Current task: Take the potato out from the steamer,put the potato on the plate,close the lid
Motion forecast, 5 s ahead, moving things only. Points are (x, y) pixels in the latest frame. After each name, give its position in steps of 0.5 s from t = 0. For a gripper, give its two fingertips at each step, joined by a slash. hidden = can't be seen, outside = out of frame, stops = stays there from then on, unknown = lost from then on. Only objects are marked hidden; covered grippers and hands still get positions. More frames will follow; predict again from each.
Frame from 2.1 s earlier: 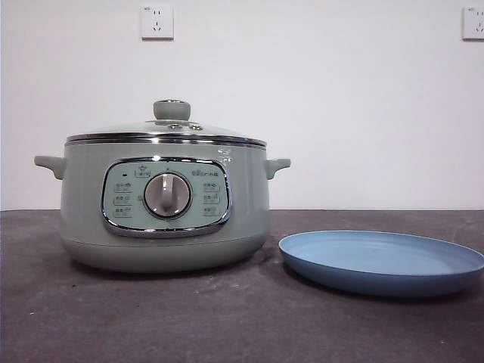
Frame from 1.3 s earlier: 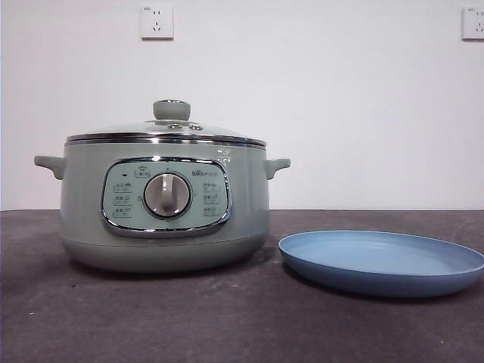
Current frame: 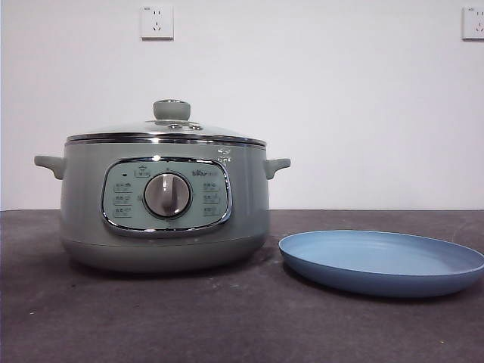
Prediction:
glass lid with green knob: (167, 129) (167, 129) (167, 129) (167, 129) (167, 129) (167, 129) (167, 127) (167, 119) (109, 25) hidden hidden
left gripper: outside outside (60, 21)/(105, 6) (128, 68)/(173, 41) (157, 115)/(201, 99) (159, 119)/(199, 104) (160, 116)/(185, 108) (160, 105)/(185, 98) outside outside outside
right gripper: outside outside outside outside outside outside outside outside (329, 0)/(384, 14) (225, 1)/(286, 53) (148, 93)/(215, 124)

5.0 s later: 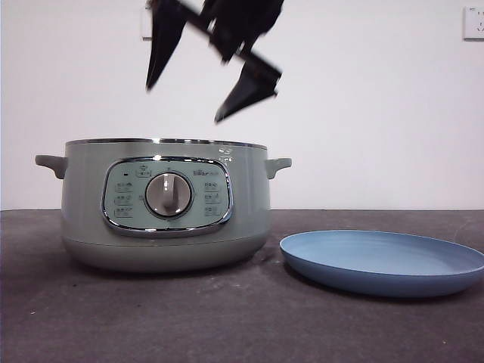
glass lid with green knob: hidden hidden hidden hidden hidden hidden hidden hidden (82, 0) (111, 20) (140, 70)
orange-brown potato: hidden hidden hidden hidden (297, 11) (358, 78) (378, 183) (384, 233) (383, 242) stops
right gripper: (148, 90)/(216, 122) (138, 163)/(205, 181) (137, 197)/(192, 210) (190, 97)/(234, 110) (266, 12)/(315, 22) (324, 83)/(382, 81) (342, 189)/(405, 184) (349, 238)/(410, 235) (344, 241)/(411, 239) (344, 180)/(417, 186) (351, 116)/(422, 128)

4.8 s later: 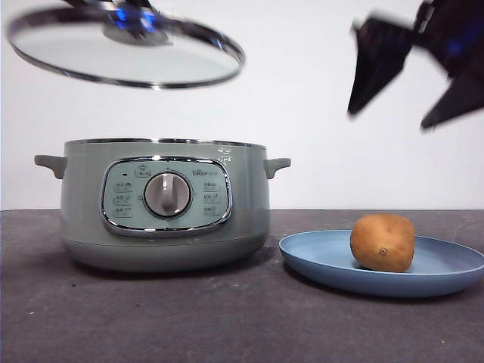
glass lid with green knob: (127, 46) (156, 100) (168, 125) stops
left gripper: (125, 20)/(154, 12) (151, 83)/(178, 76) (161, 114)/(186, 108) (152, 105)/(189, 92) outside outside outside outside outside outside outside

